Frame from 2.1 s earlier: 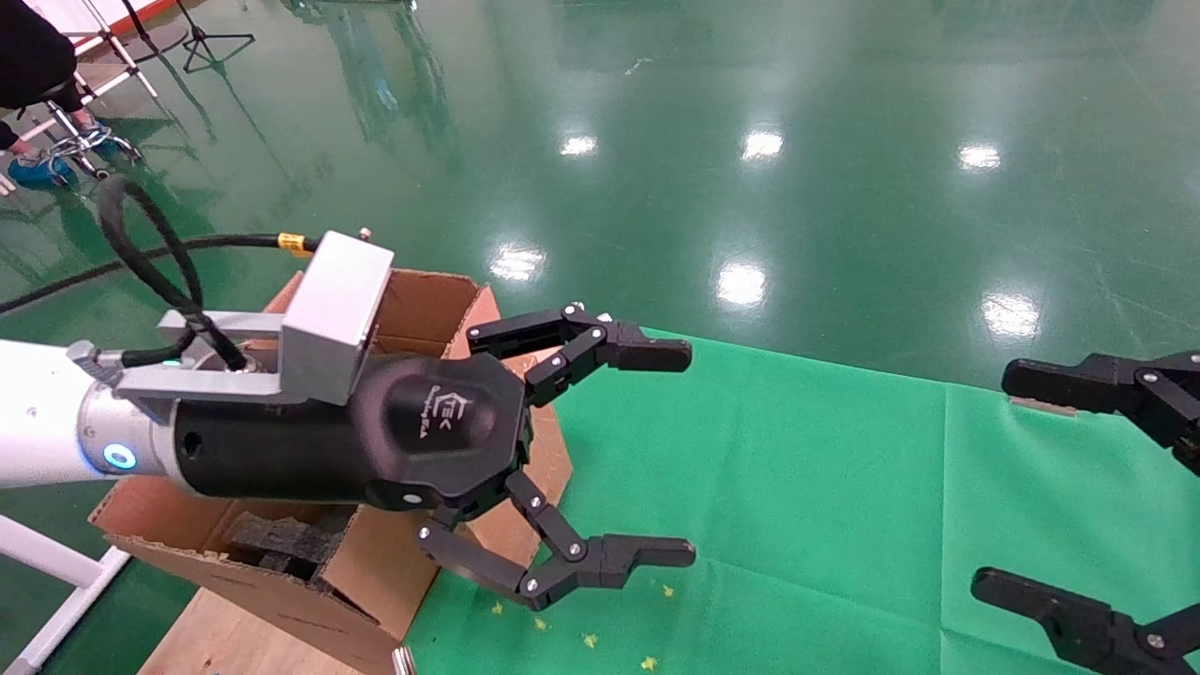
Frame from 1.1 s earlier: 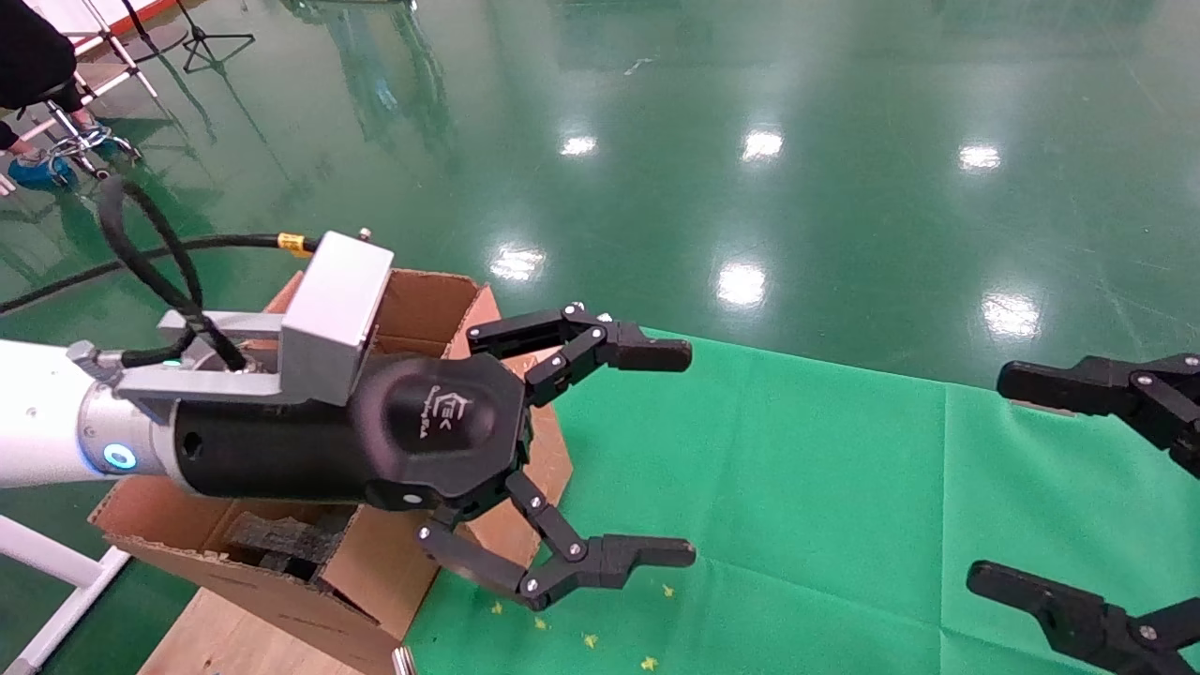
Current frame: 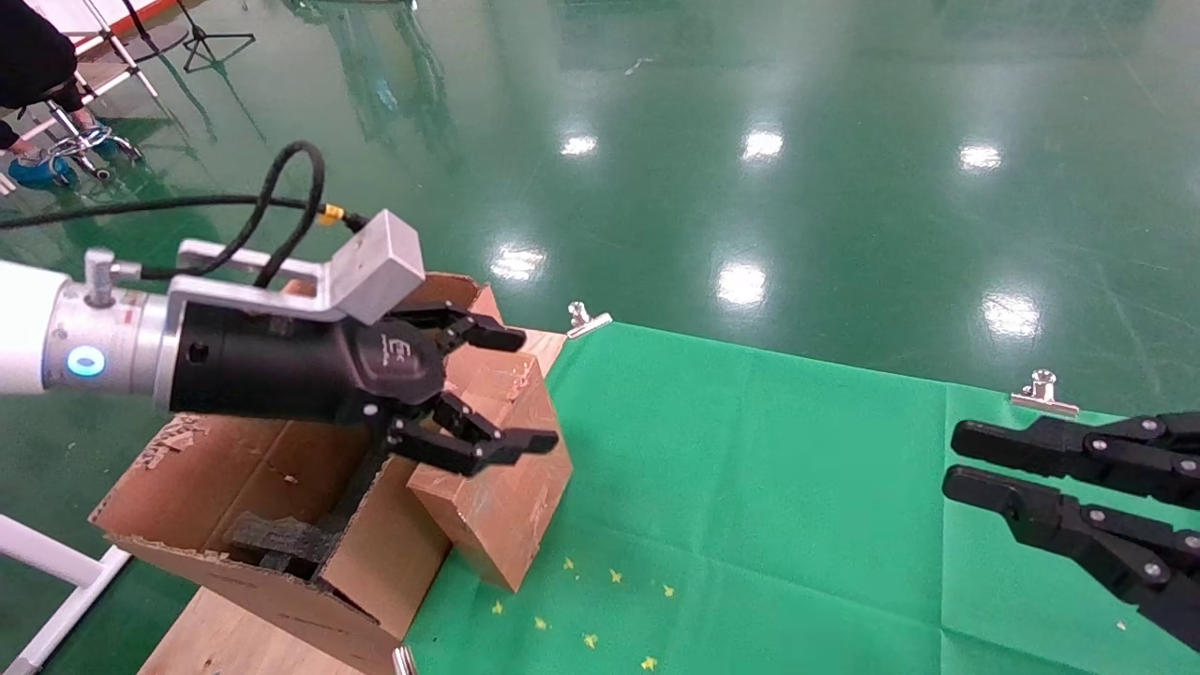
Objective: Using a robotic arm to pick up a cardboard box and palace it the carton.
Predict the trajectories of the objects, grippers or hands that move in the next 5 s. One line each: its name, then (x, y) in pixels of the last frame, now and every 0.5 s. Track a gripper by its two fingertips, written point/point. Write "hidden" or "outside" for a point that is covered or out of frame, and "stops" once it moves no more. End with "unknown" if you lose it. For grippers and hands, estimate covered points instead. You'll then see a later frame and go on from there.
small taped cardboard box: (493, 469) (493, 469) (493, 469) (493, 469) (493, 469) (495, 470) (503, 428) (413, 361) (258, 296) (237, 362) (258, 413)
robot's left gripper: (562, 473)/(541, 384) (515, 467)/(481, 404) (512, 492)/(472, 437) (517, 514)/(479, 458) (517, 512)/(480, 457) (517, 509)/(487, 466) (516, 457)/(501, 439) (423, 220)/(413, 215) (256, 249)/(245, 245) (242, 354)/(231, 351) (262, 409)/(253, 406)

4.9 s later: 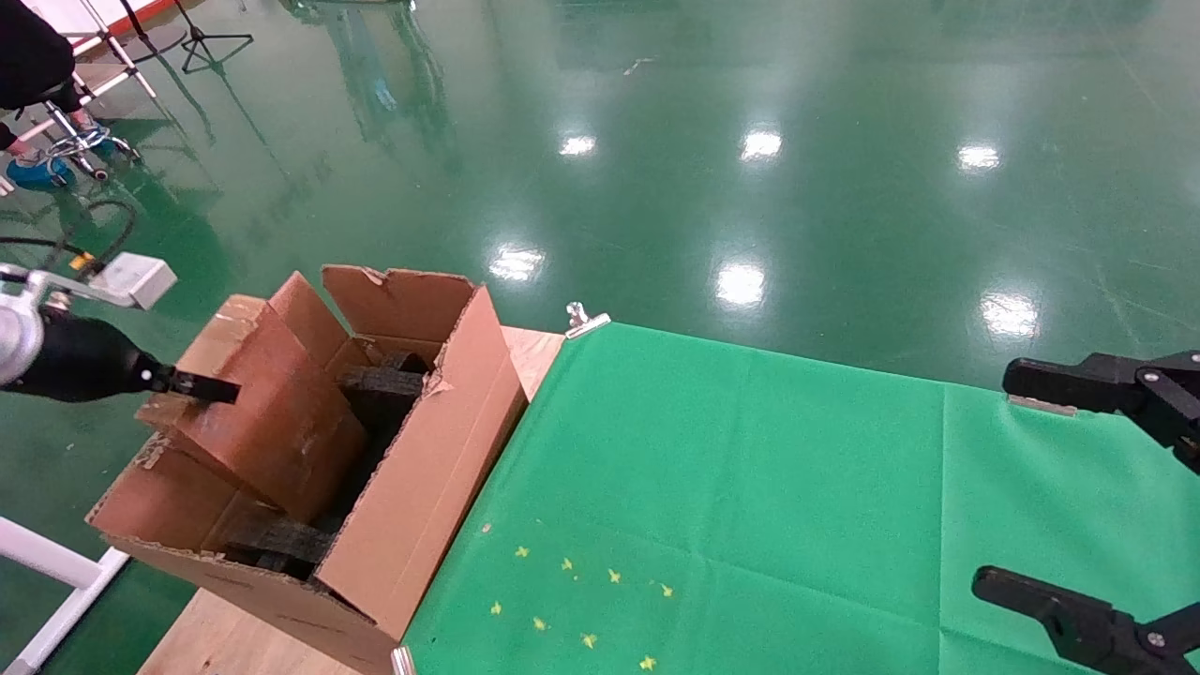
small taped cardboard box: (255, 409) (268, 429) (281, 445) (288, 450) (295, 454) (300, 458) (311, 464) (339, 480) stops
robot's left gripper: (256, 401)/(247, 397) (287, 437)/(278, 434) (304, 457)/(295, 454) (313, 457)/(304, 454) (321, 479)/(313, 476) (324, 479)/(314, 476) (331, 468)/(307, 461) (362, 393)/(318, 385) (415, 285)/(374, 298) (452, 272)/(421, 293) (513, 285)/(482, 278)

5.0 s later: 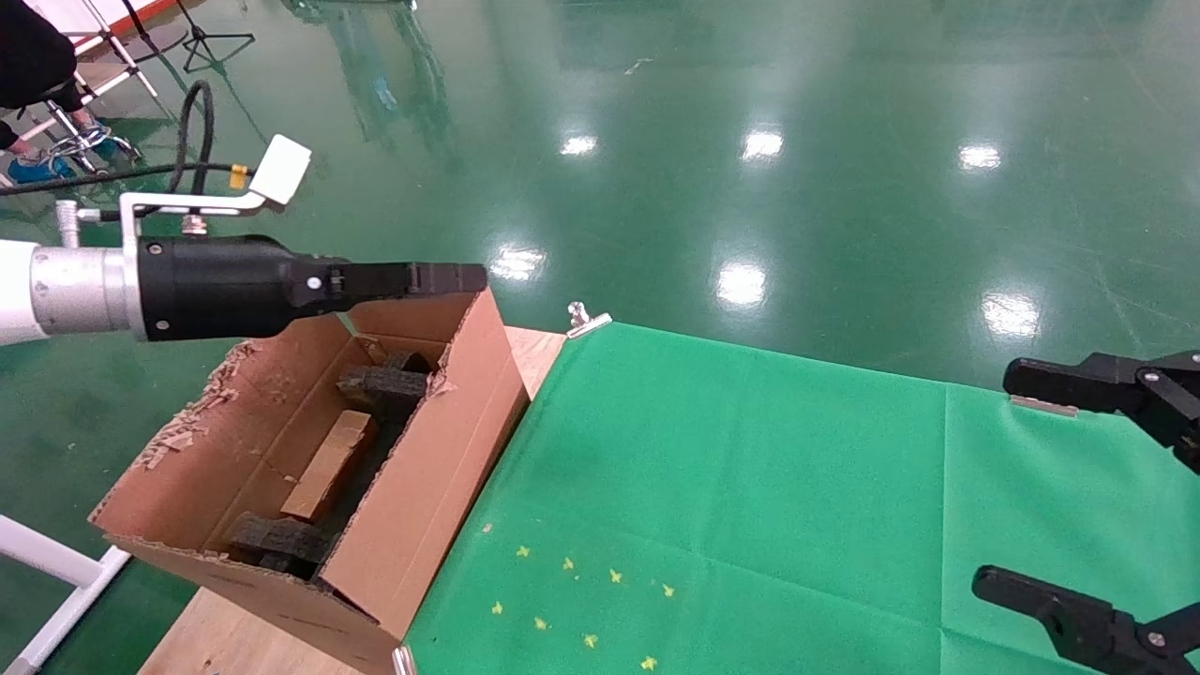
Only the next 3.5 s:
robot's left gripper: (513, 285)/(482, 278) (588, 332)/(561, 284) (667, 437)/(651, 328) (743, 632)/(743, 428) (753, 666)/(755, 445) (748, 648)/(749, 436) stops

